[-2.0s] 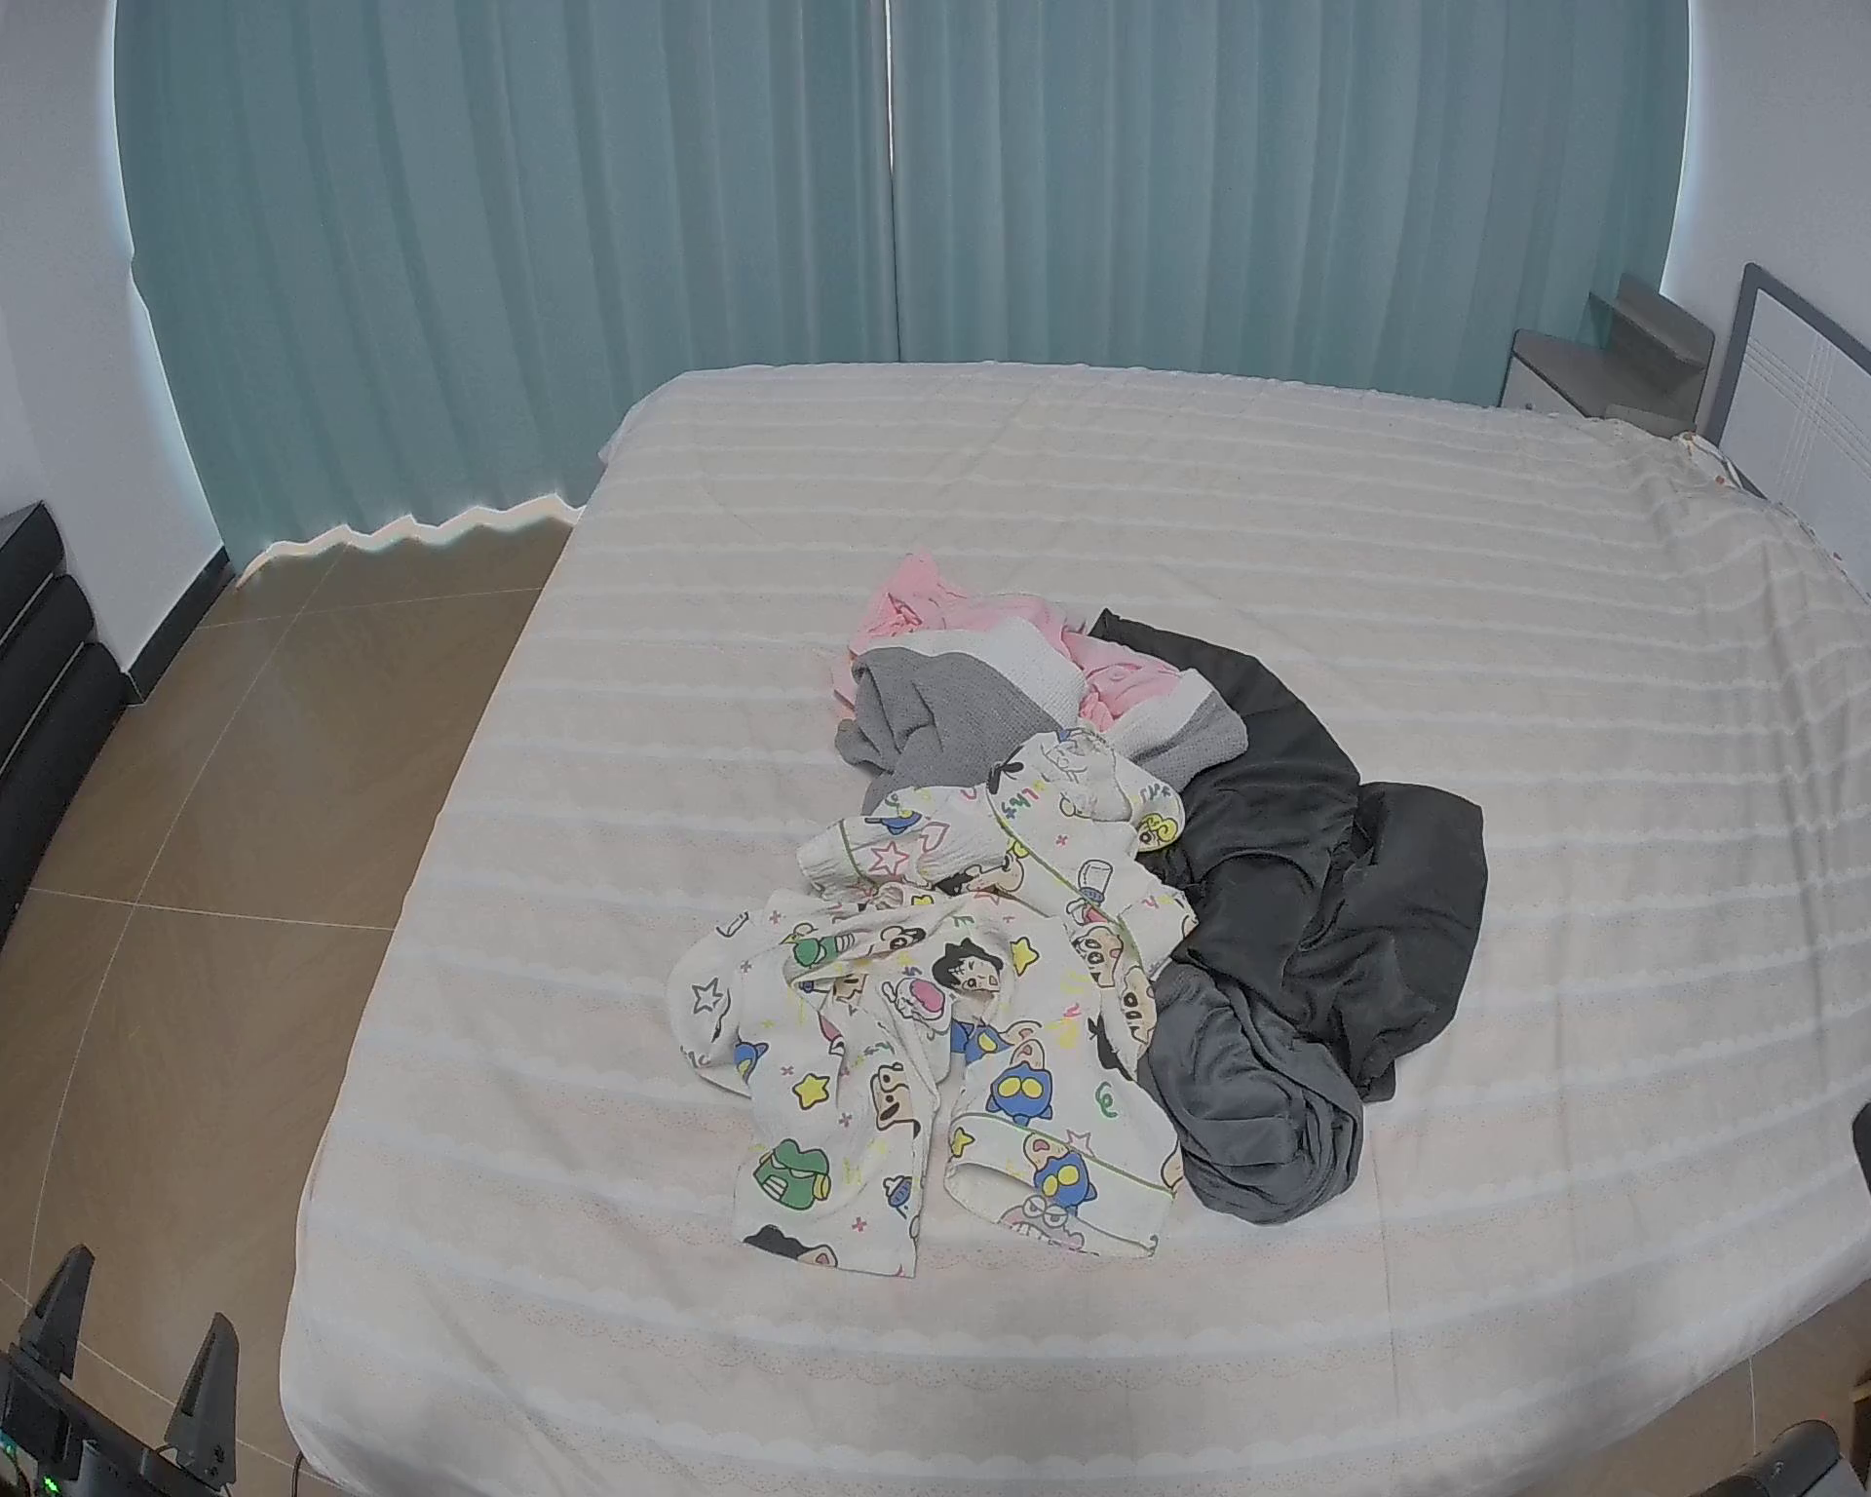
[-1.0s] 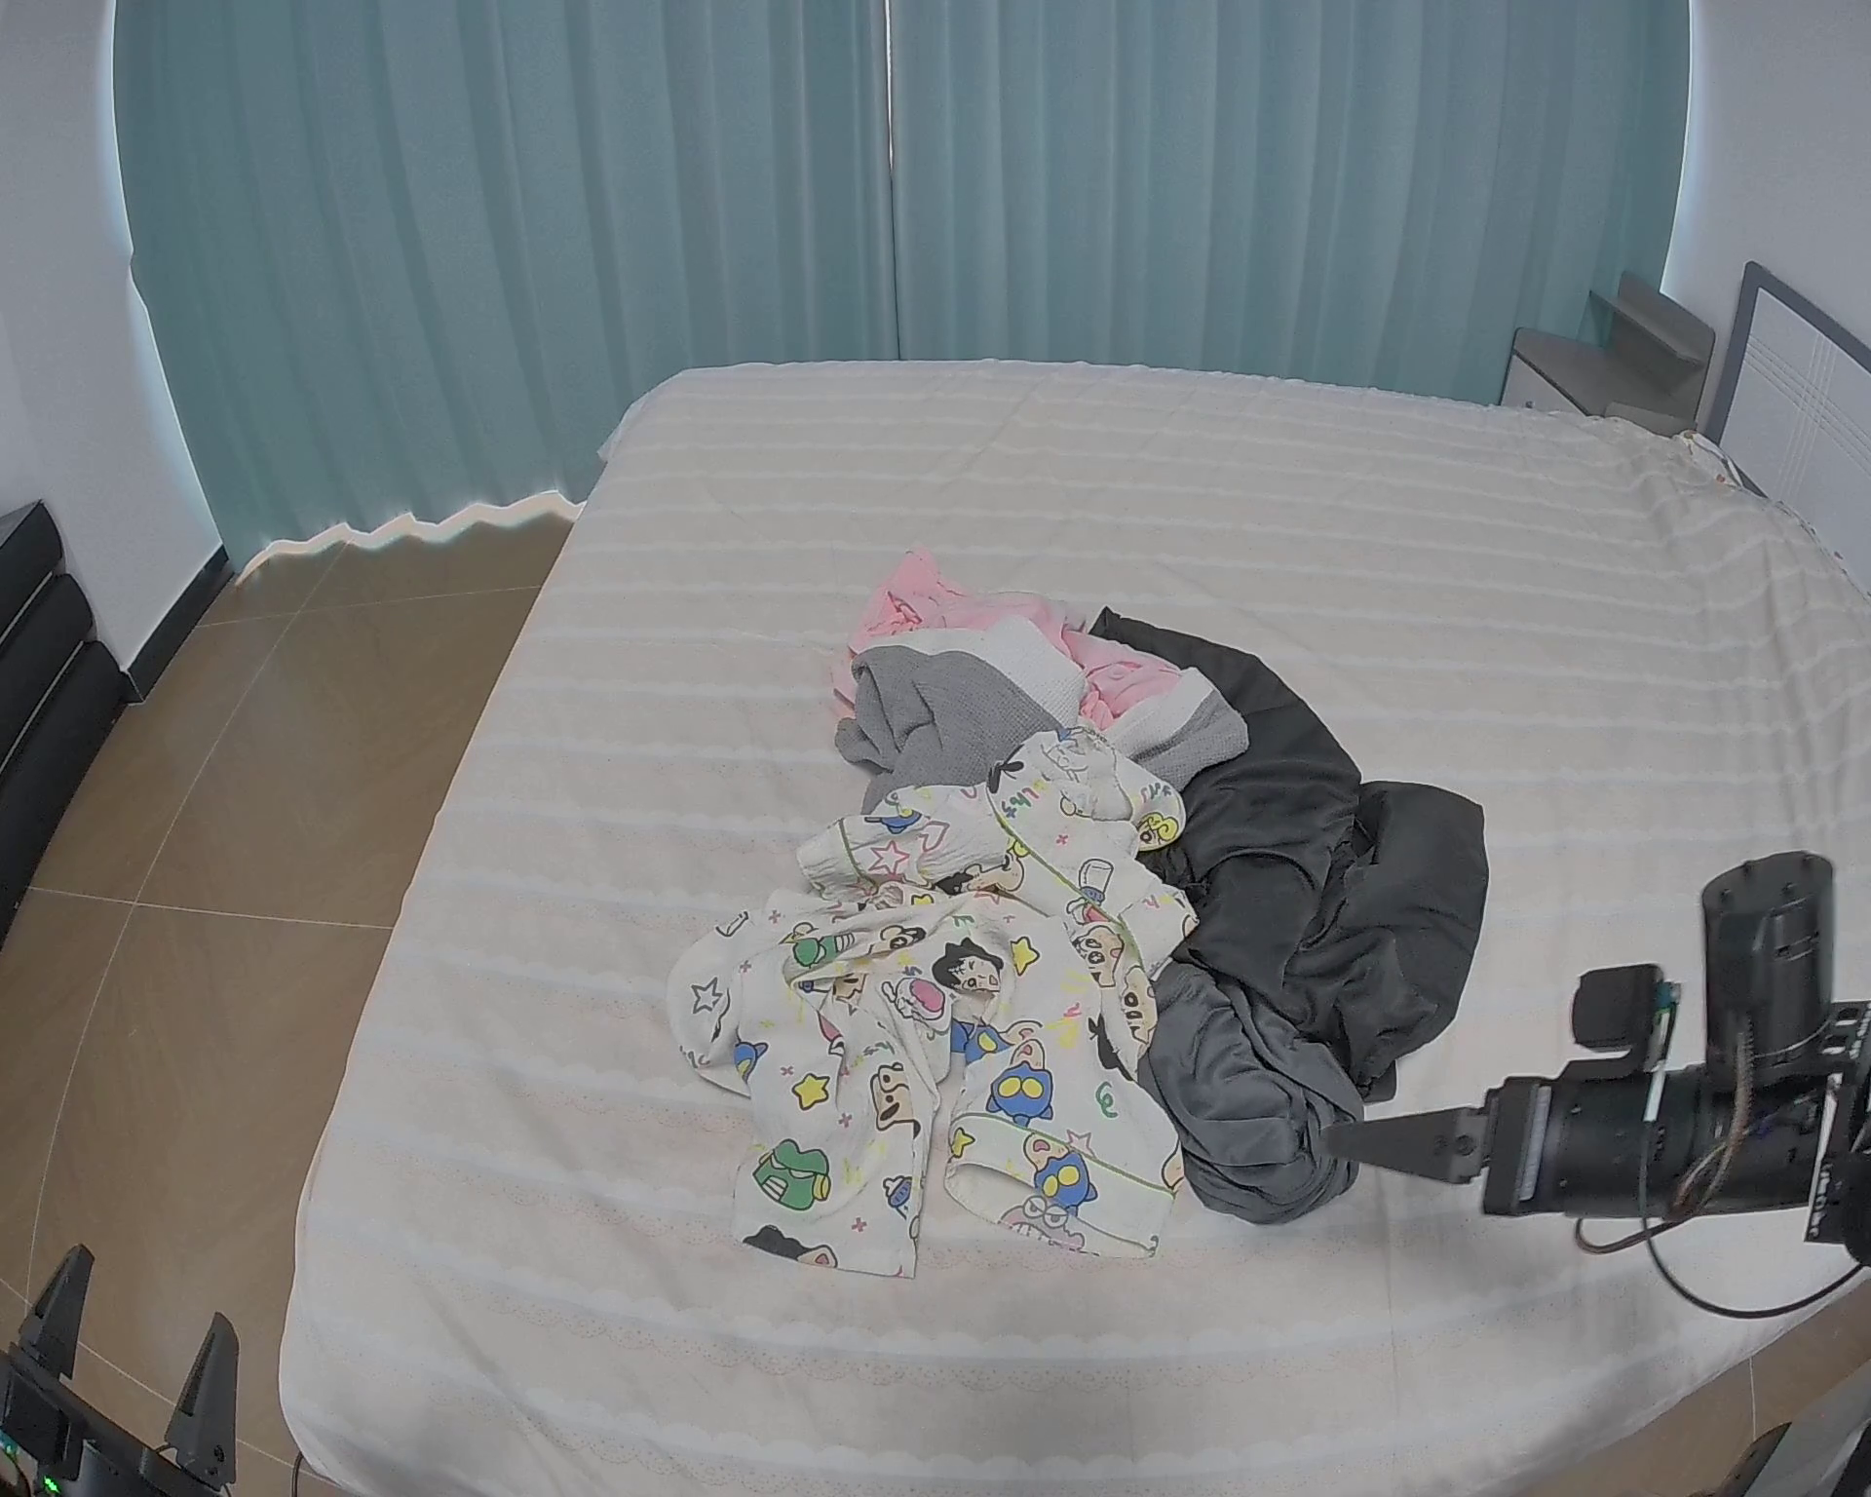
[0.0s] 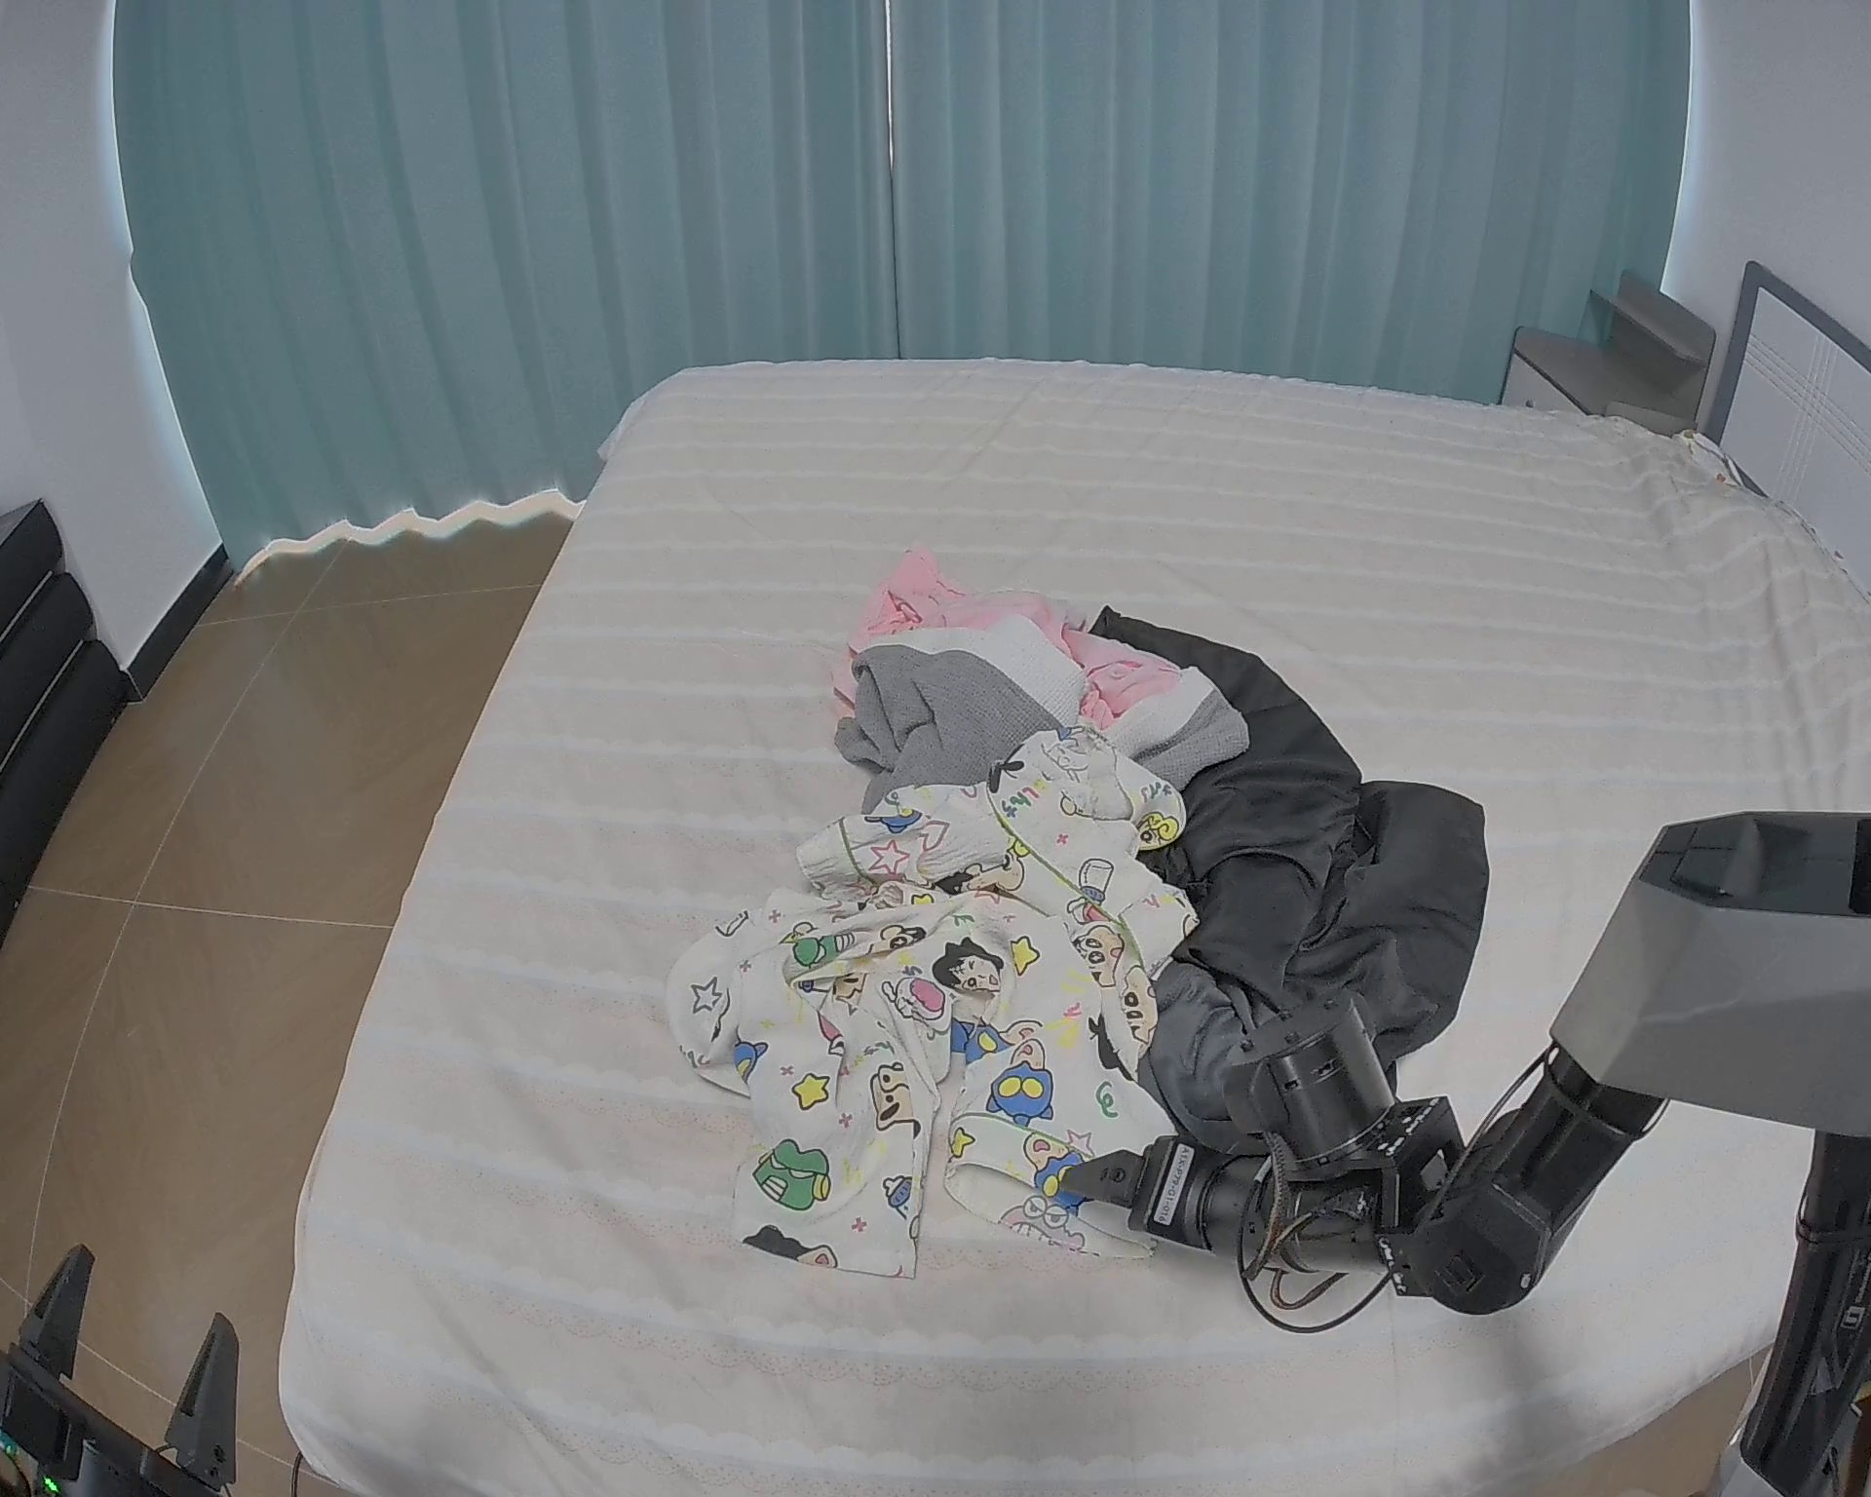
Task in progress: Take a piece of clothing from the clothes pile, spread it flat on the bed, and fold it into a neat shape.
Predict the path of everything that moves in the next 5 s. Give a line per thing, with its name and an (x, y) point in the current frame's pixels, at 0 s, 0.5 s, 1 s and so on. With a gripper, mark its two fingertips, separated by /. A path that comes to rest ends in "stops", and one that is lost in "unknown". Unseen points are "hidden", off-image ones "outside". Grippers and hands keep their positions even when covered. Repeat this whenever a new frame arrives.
white cartoon-print pajama shirt: (947, 1009) (947, 1009) (947, 1009) (955, 1005) (970, 997) (991, 988) (1026, 970) (1050, 954) (1054, 944) (1049, 926) (1026, 878)
robot's left gripper: (86, 1260)/(214, 1326) (86, 1260)/(214, 1326) (86, 1260)/(214, 1326) (86, 1260)/(214, 1326) (86, 1260)/(214, 1326) (87, 1260)/(217, 1329) (108, 1258)/(252, 1363) (72, 1212)/(200, 1395) (157, 1117)/(288, 1302) (313, 1159)/(432, 1344) (468, 1154)/(580, 1328)
robot's right gripper: (1067, 1163)/(1188, 1209) (1019, 1118)/(1135, 1174) (1040, 1131)/(1071, 1147) (1080, 1129)/(1085, 1132) (1145, 1049)/(1150, 1052) (1235, 862)/(1240, 863) (1266, 721)/(1270, 723) (1257, 654)/(1261, 657) (1273, 633)/(1276, 636) (1217, 587)/(1222, 592) (1116, 436)/(1122, 442)

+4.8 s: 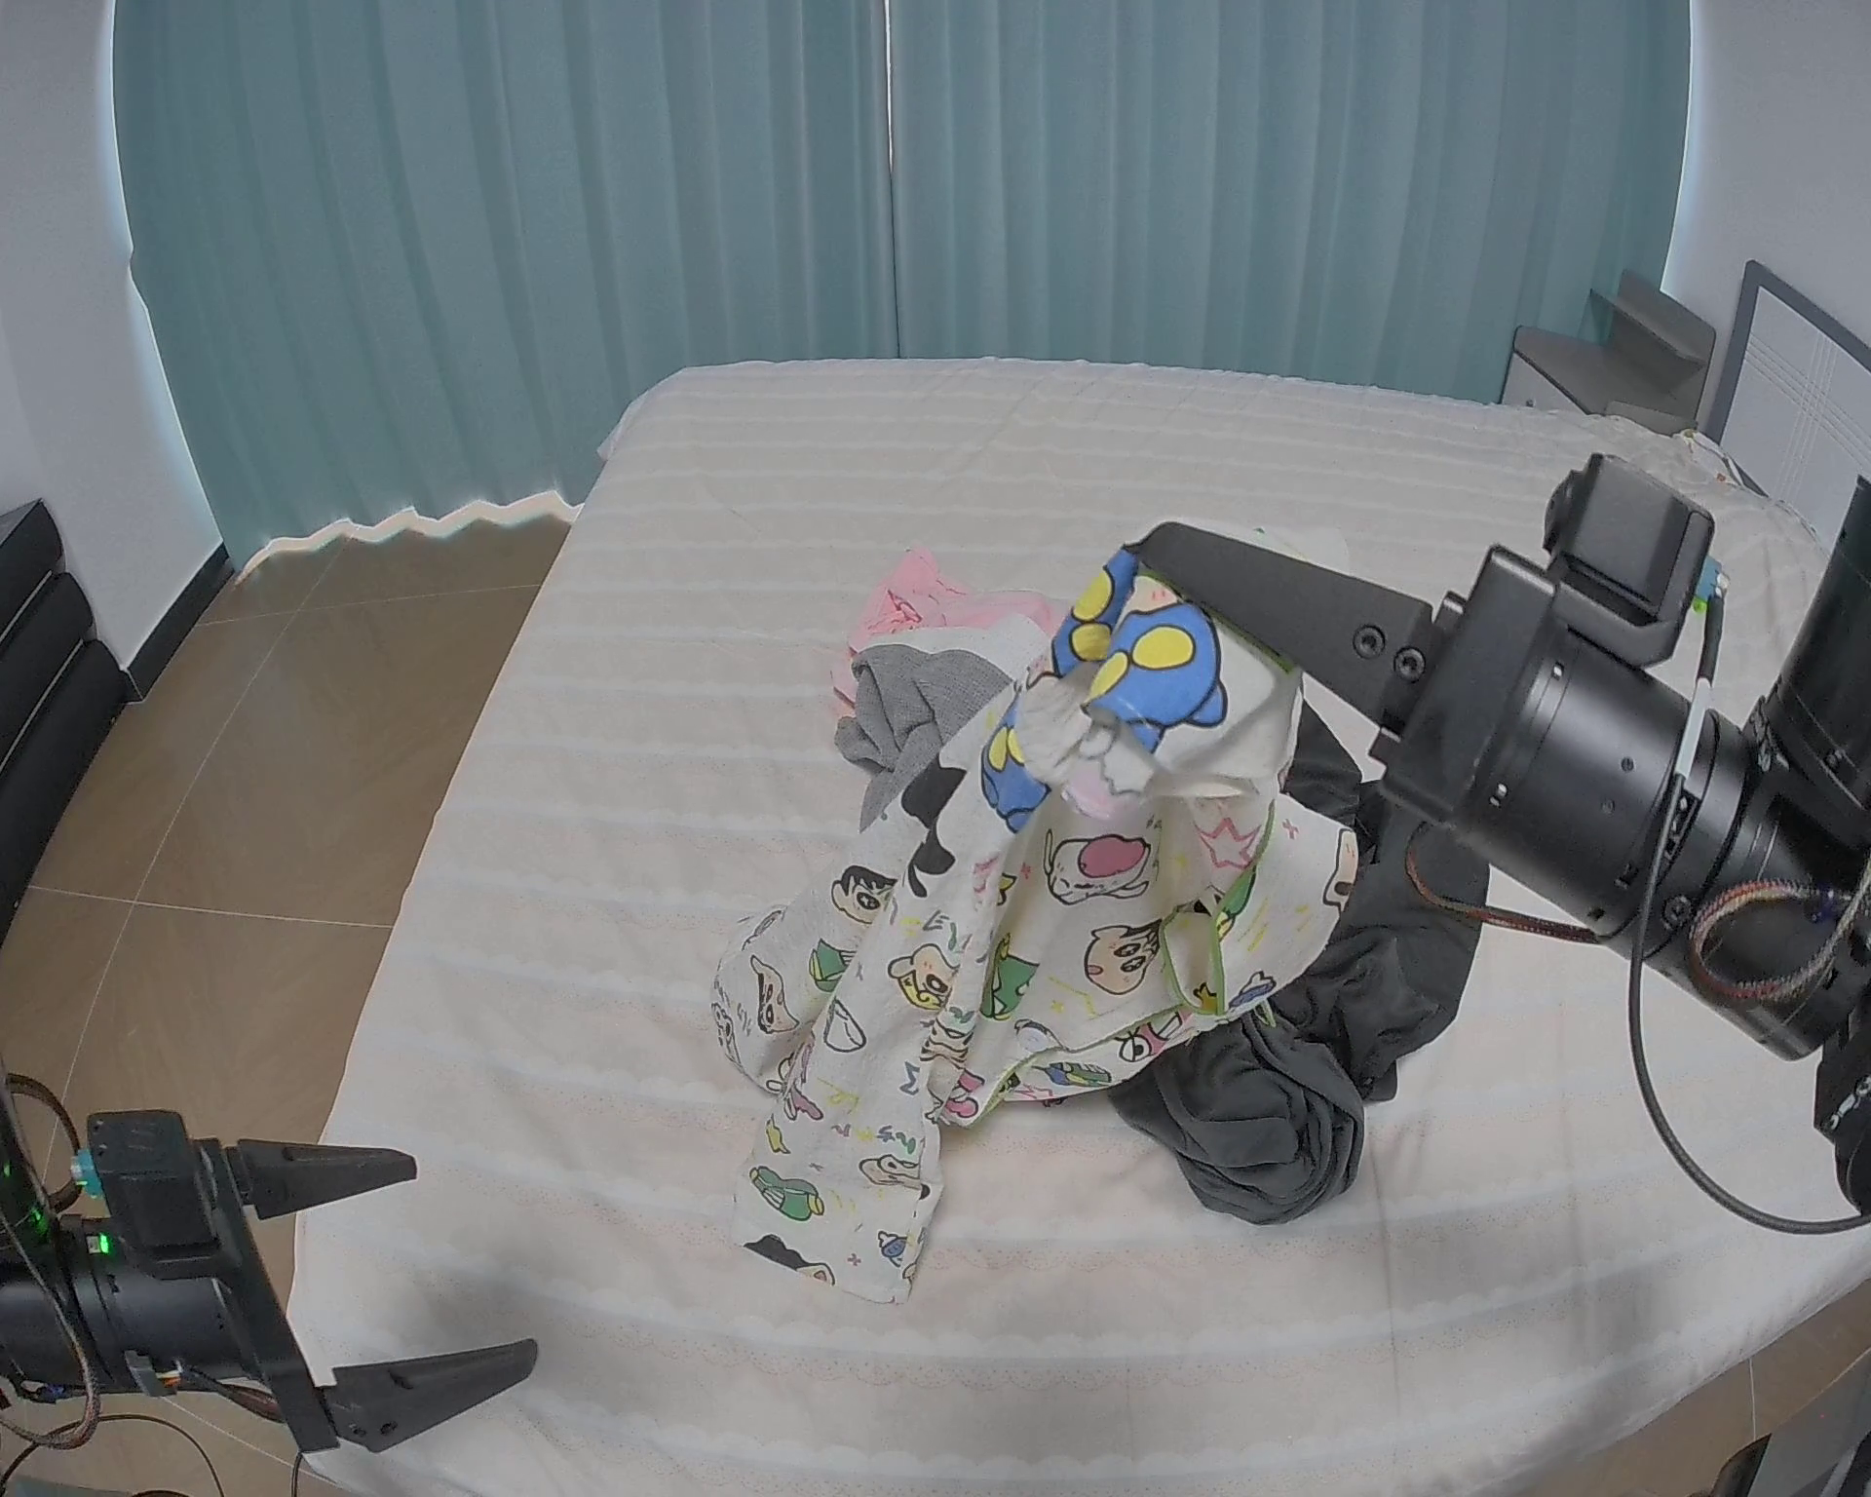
white cartoon-print pajama shirt: (1044, 906) (1000, 835) (952, 786) (938, 765) (944, 759) (947, 757) (975, 768) (1061, 829) (1040, 803) (952, 719) (948, 718)
robot's left gripper: (395, 1170)/(509, 1349) (579, 1136)/(697, 1297) (713, 1168)/(852, 1301) (737, 1142)/(908, 1216) (824, 1150)/(1002, 1216) (804, 1125)/(981, 1169) (853, 1152)/(871, 1156) (755, 1100)/(762, 1101) (479, 810)/(486, 809) (284, 382)/(291, 378) (203, 418)/(209, 413)
robot's right gripper: (1170, 505)/(1175, 510) (1000, 324)/(1007, 331) (893, 225)/(902, 234) (891, 195)/(901, 204) (905, 198)/(914, 207) (910, 193)/(919, 203) (931, 193)/(940, 202) (1188, 302)/(1193, 309) (1392, 379)/(1396, 386) (1541, 206)/(1543, 213) (1626, 218)/(1626, 225)

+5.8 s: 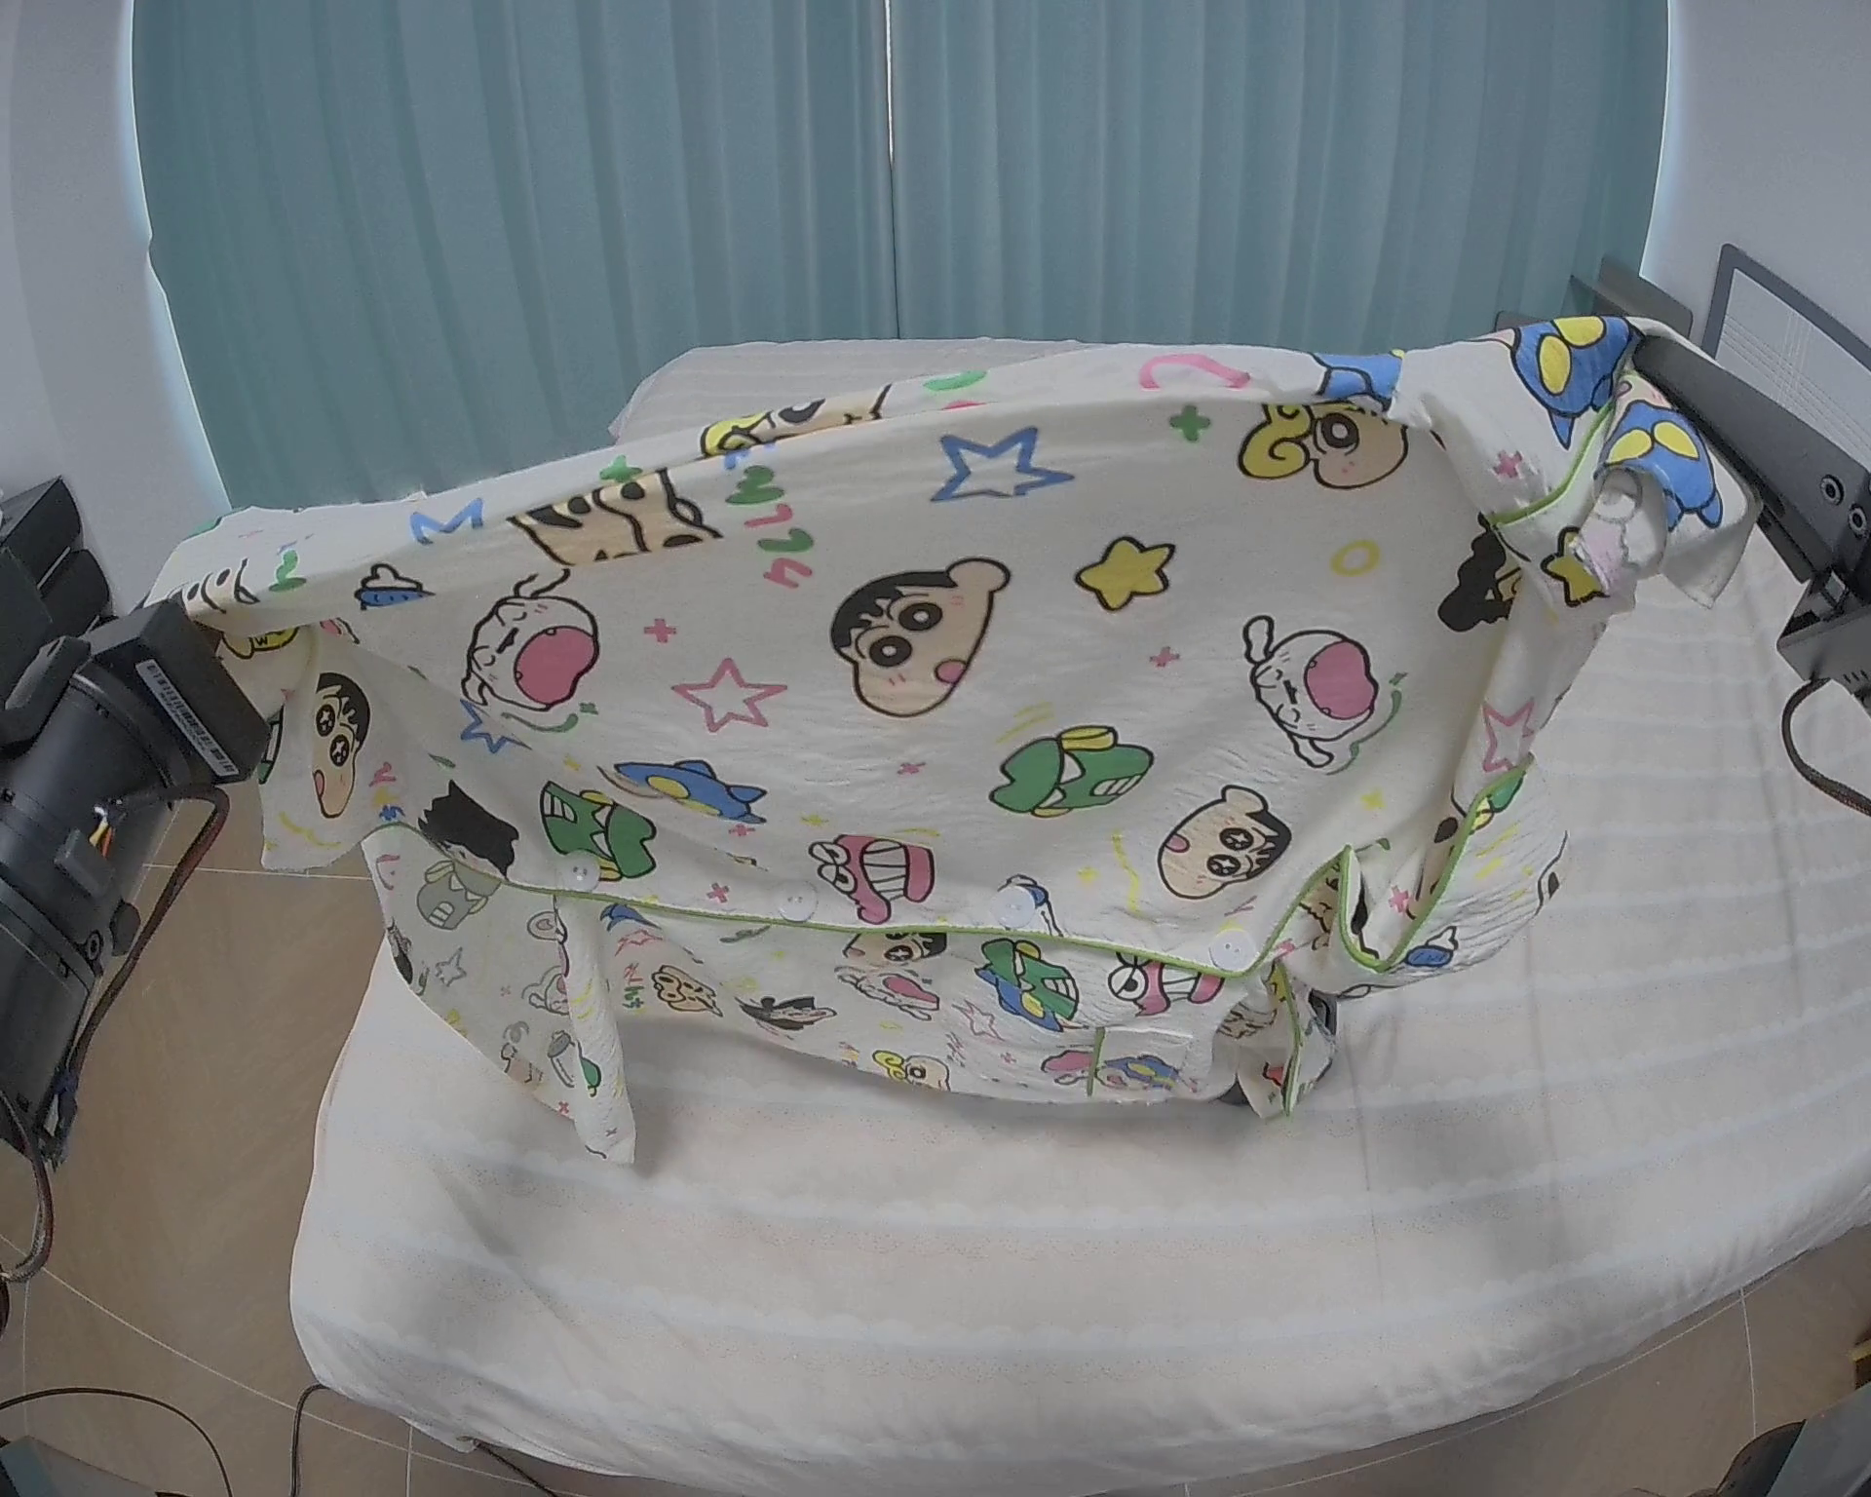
white cartoon-print pajama shirt: (941, 716) (956, 737) (971, 757) (1006, 772) (1017, 778) (1028, 772) (1039, 767) (1043, 763) (1046, 758) (1058, 731) (1082, 827)
robot's left gripper: (216, 526)/(222, 523) (230, 560)/(236, 557) (247, 570)/(254, 567) (272, 572)/(278, 569) (277, 570)/(283, 568) (278, 570)/(284, 568) (278, 571)/(285, 568) (283, 579)/(290, 576) (287, 593)/(293, 590) (279, 591)/(285, 589) (234, 609)/(239, 606)
robot's right gripper: (1664, 322)/(1663, 329) (1675, 331)/(1673, 338) (1695, 342)/(1693, 349) (1740, 337)/(1737, 343) (1763, 333)/(1760, 340) (1794, 308)/(1790, 315) (1798, 311)/(1794, 318) (1795, 311)/(1792, 318) (1793, 318)/(1790, 324) (1830, 310)/(1826, 317) outside

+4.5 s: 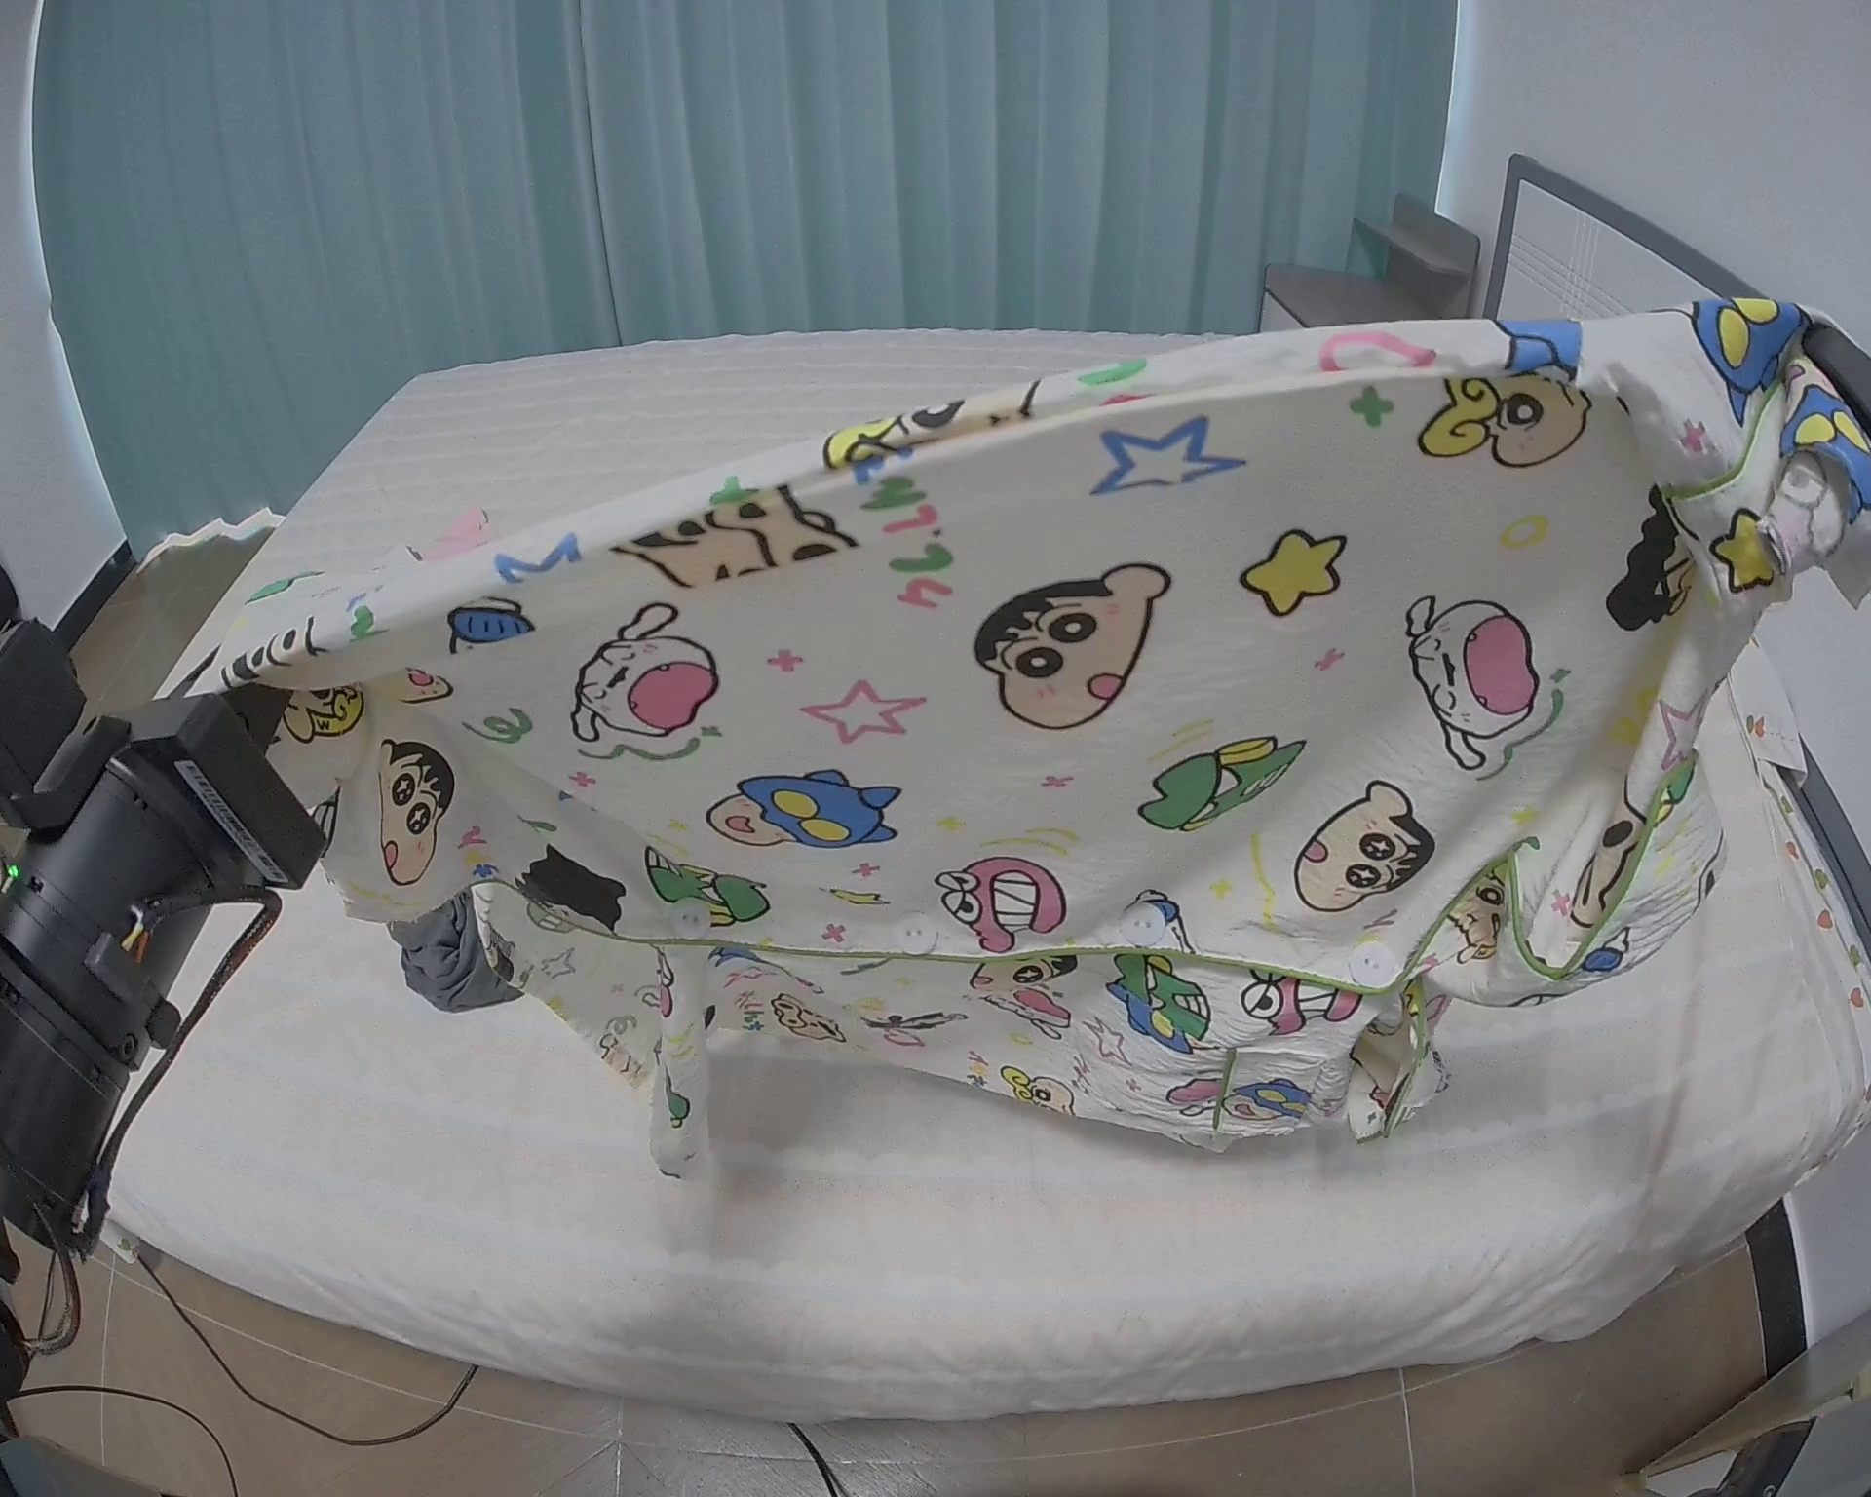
white cartoon-print pajama shirt: (1058, 731) (1082, 827) (1076, 933) (1099, 1000) (1105, 1045) (1078, 1084) (1055, 1111) (1043, 1119) (1031, 1127) stops
robot's left gripper: (279, 591)/(285, 589) (234, 609)/(239, 606) (287, 757)/(293, 757) (387, 800)/(395, 801) (512, 766)/(520, 766) (661, 801)/(668, 801) (719, 813)/(725, 811) (723, 814)/(729, 813) (692, 837)/(737, 827) (592, 815)/(717, 783) (546, 782)/(670, 737)
robot's right gripper: (1830, 310)/(1826, 317) outside (1862, 451)/(1857, 456) (1791, 575)/(1789, 579) (1706, 599)/(1707, 603) (1558, 646)/(1561, 650) (1445, 703)/(1448, 705) (1371, 723)/(1375, 726) (1312, 760)/(1358, 787) (1295, 771)/(1372, 831) (1375, 774)/(1443, 842)

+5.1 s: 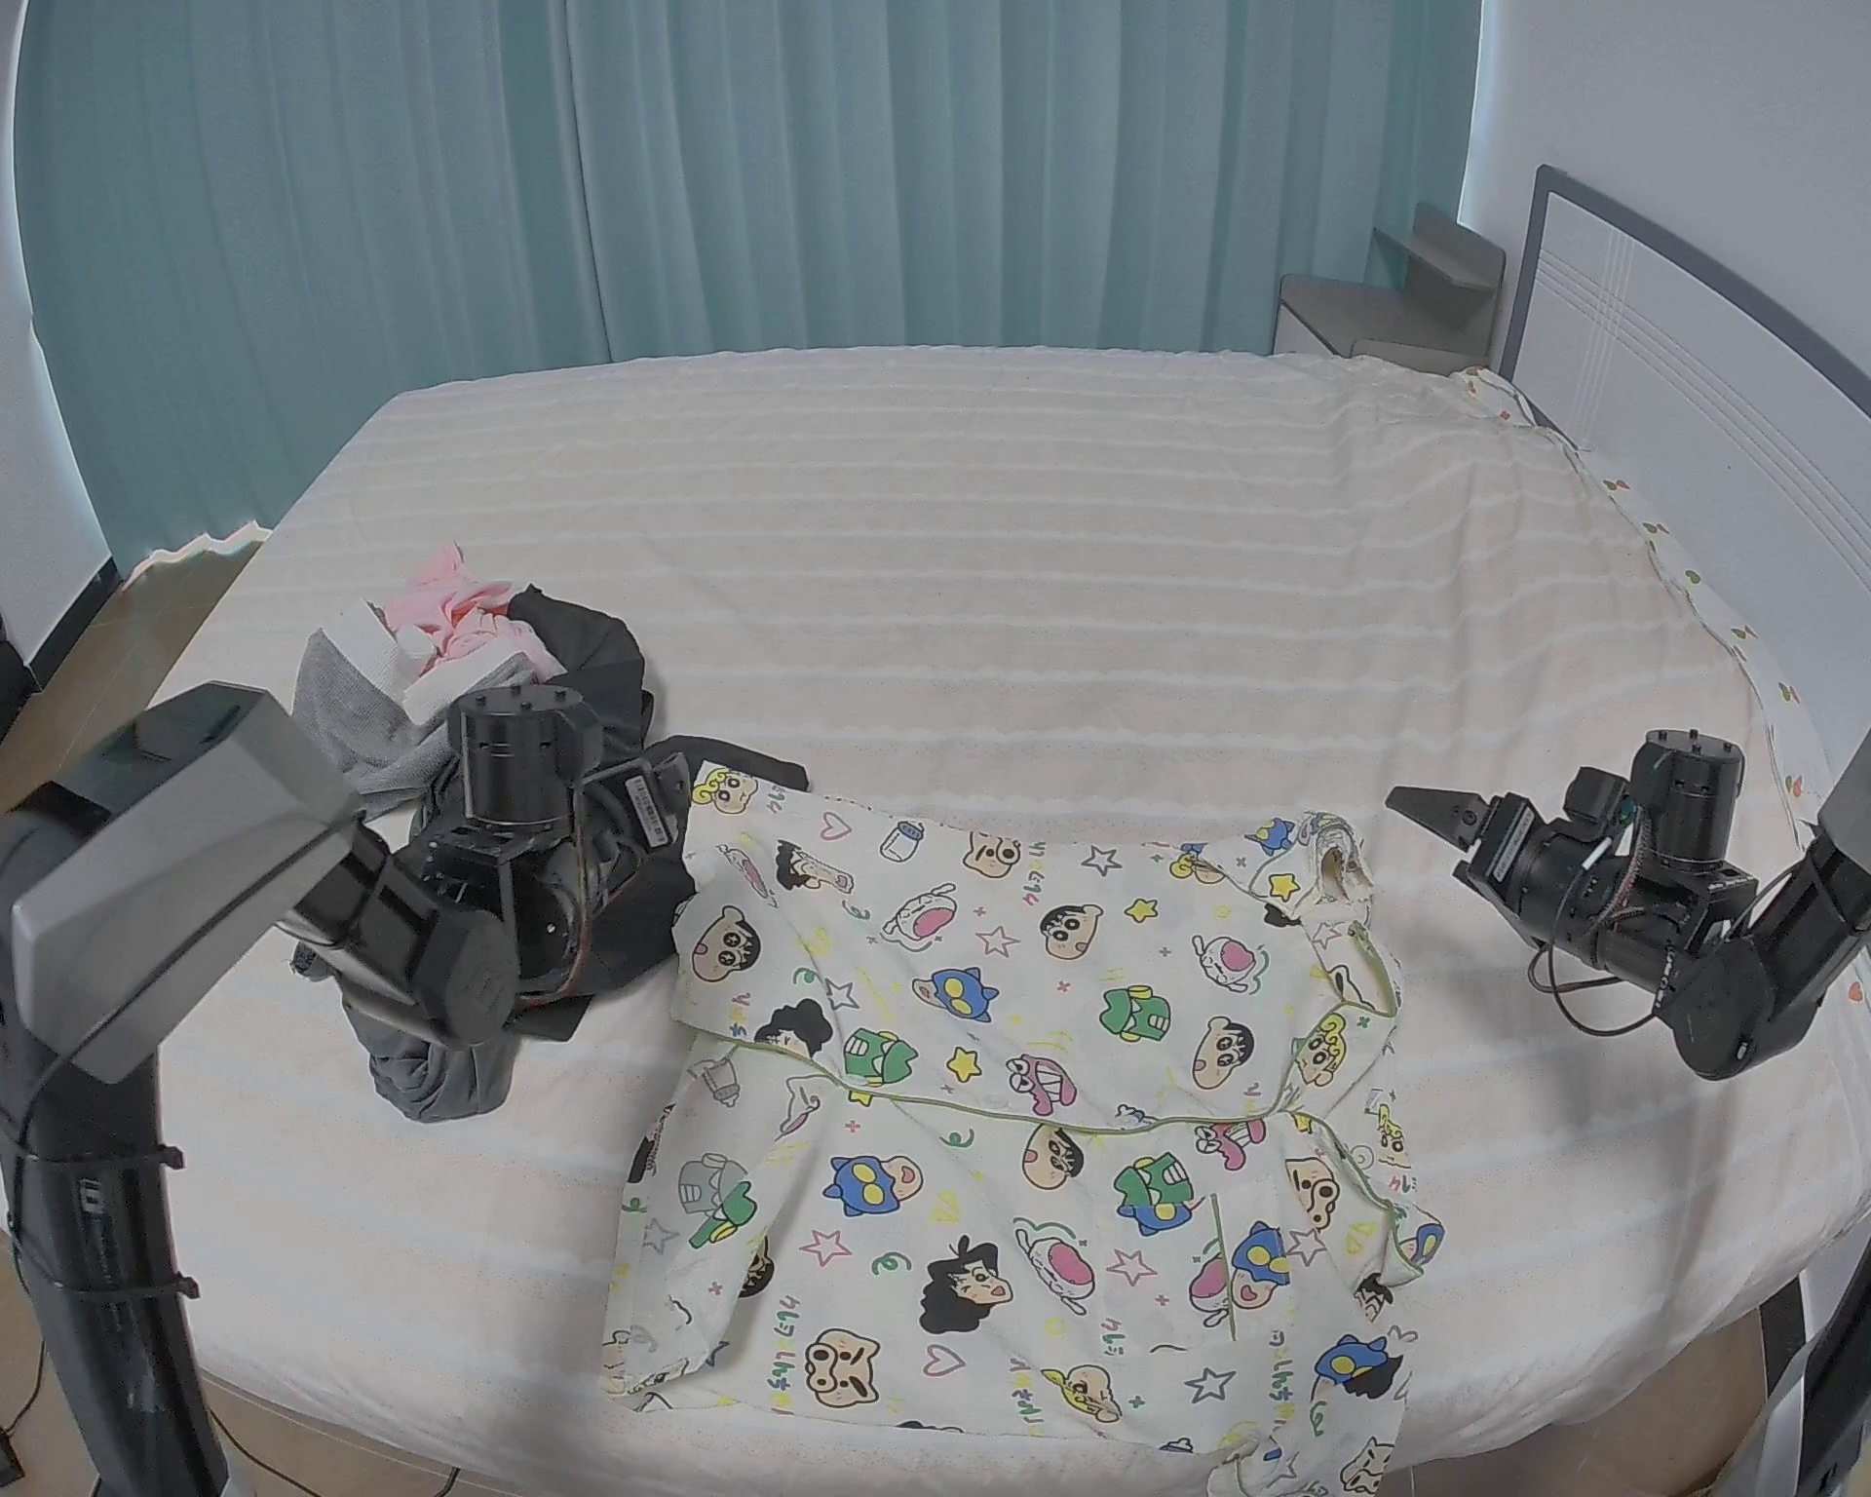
robot's left gripper: (542, 803)/(665, 756) (430, 945)/(547, 870) (382, 1025)/(456, 915) (376, 1032)/(448, 923) (377, 1035)/(450, 926) (378, 1039)/(451, 931) (377, 1039)/(450, 931) (378, 1045)/(451, 939) (392, 1054)/(468, 951) stops
robot's right gripper: (1394, 785)/(1458, 854) (1423, 947)/(1477, 1011) (1390, 1072)/(1446, 1125) (1353, 1086)/(1410, 1134) (1378, 1111)/(1381, 1113) (1421, 1081)/(1424, 1083) (1489, 1057)/(1492, 1060) (1547, 1040)/(1549, 1043) (1458, 1005)/(1507, 1058) (1399, 1025)/(1459, 1070) (1436, 1036)/(1439, 1038)

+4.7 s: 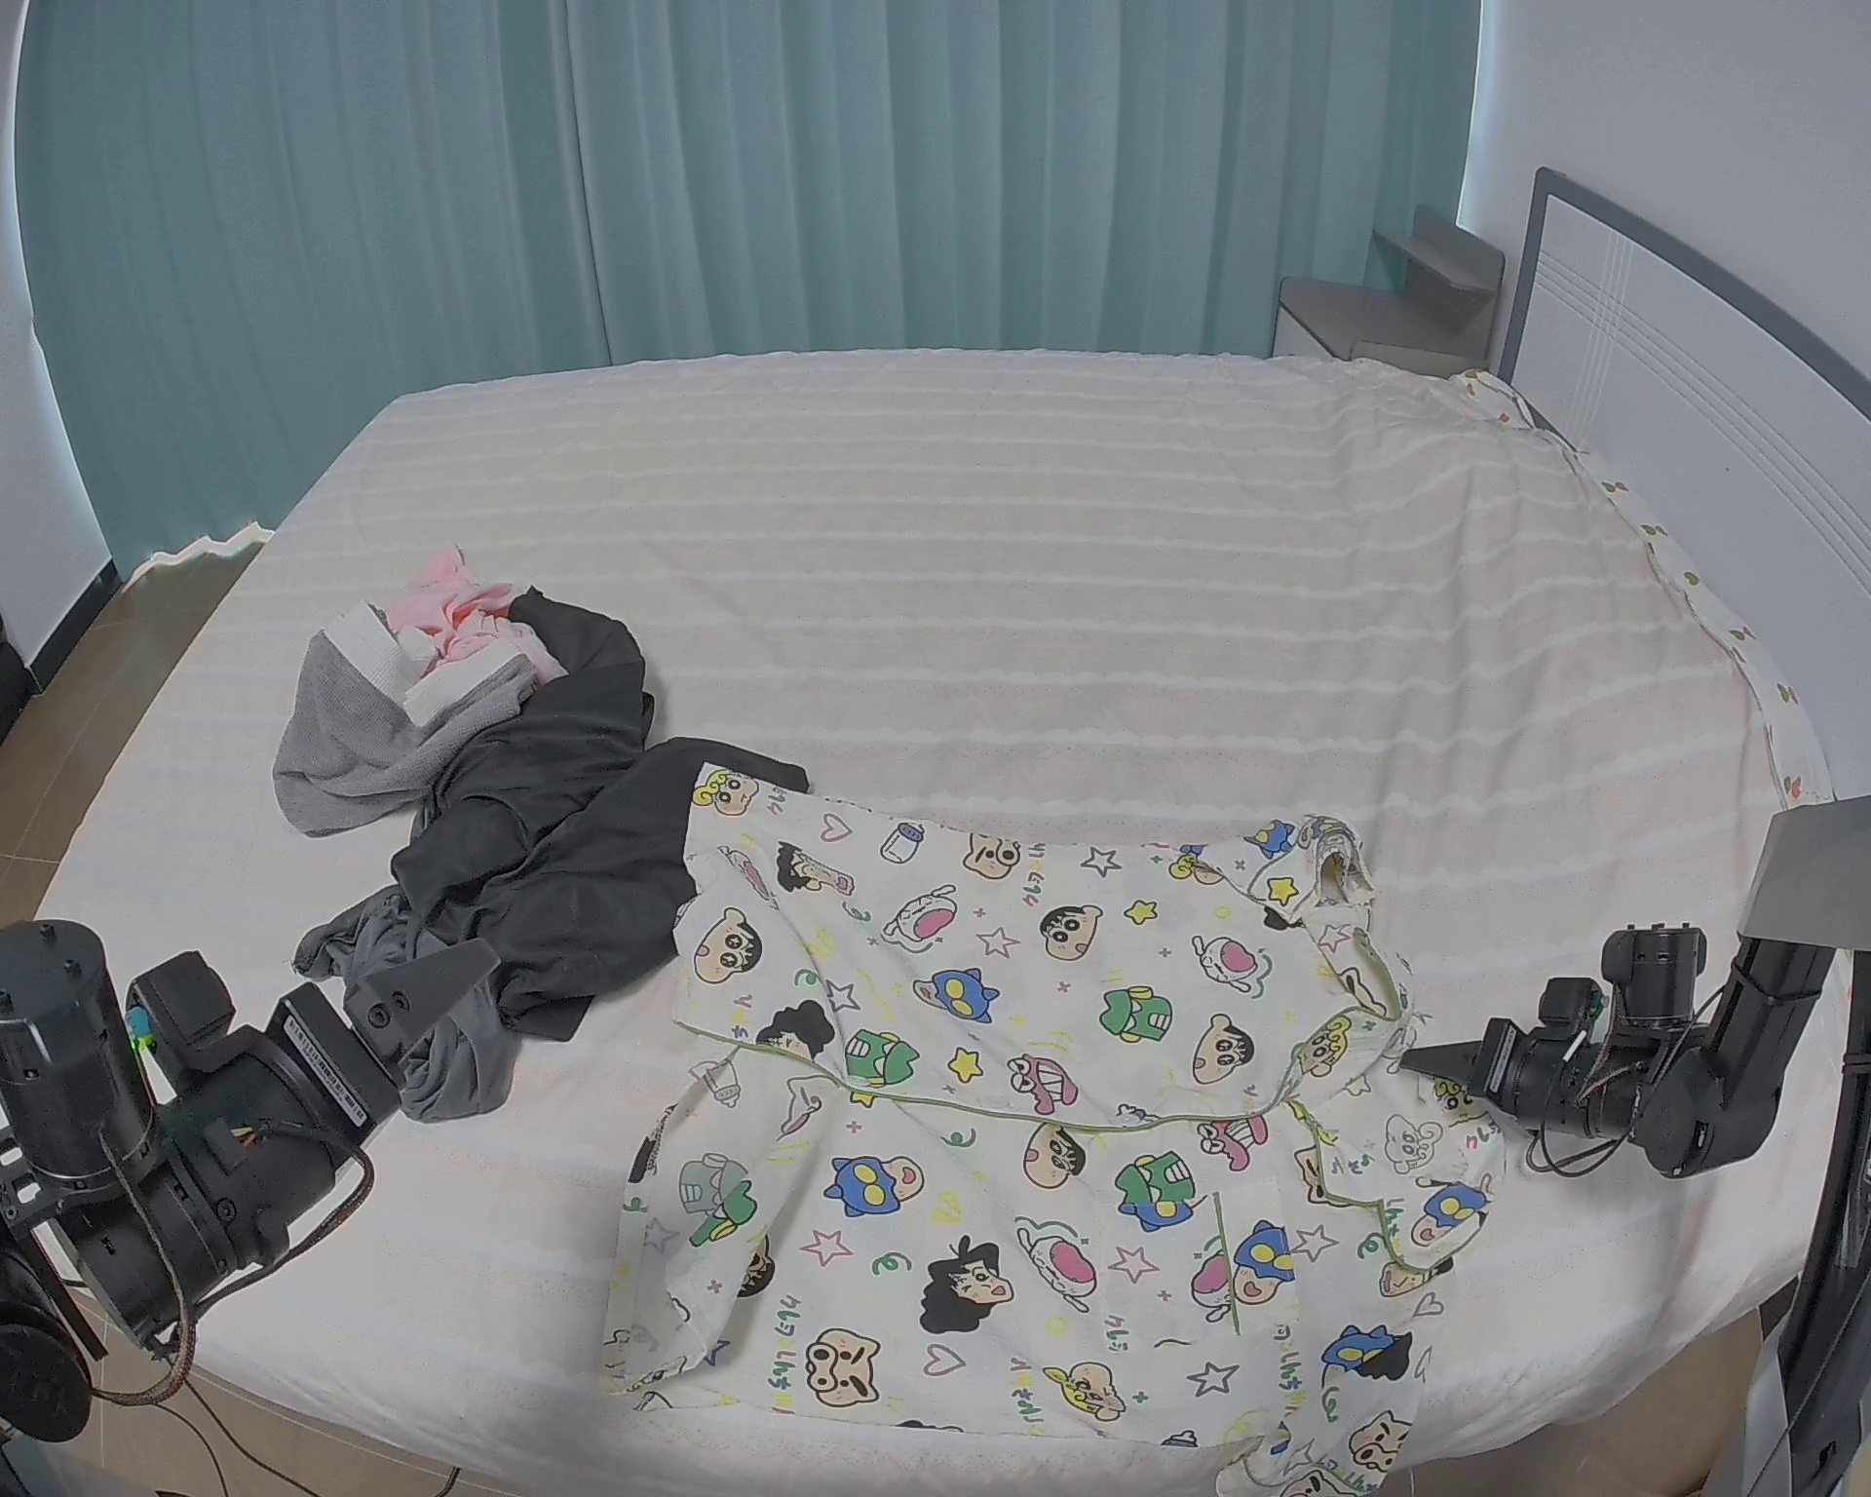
white cartoon-print pajama shirt: (1044, 1132) (1060, 1130) (1075, 1129) (1087, 1130) stops
robot's left gripper: (393, 1055)/(470, 952) (394, 1060)/(471, 958) (395, 1060)/(472, 959) (396, 1059)/(473, 958) (397, 1063)/(475, 963) (487, 1100)/(591, 1012) (644, 1079)/(771, 1003) (660, 1064)/(773, 997) (728, 1030)/(745, 1018) (711, 1032)/(716, 1028) (679, 1057)/(731, 1023)
robot's right gripper: (1405, 1046)/(1435, 1067) (1475, 1031)/(1478, 1034) (1533, 1018)/(1536, 1021) (1559, 1012)/(1562, 1015) (1557, 1003)/(1585, 1033) (1571, 956)/(1608, 1030) (1577, 940)/(1605, 1016) (1569, 950)/(1597, 1026) stops

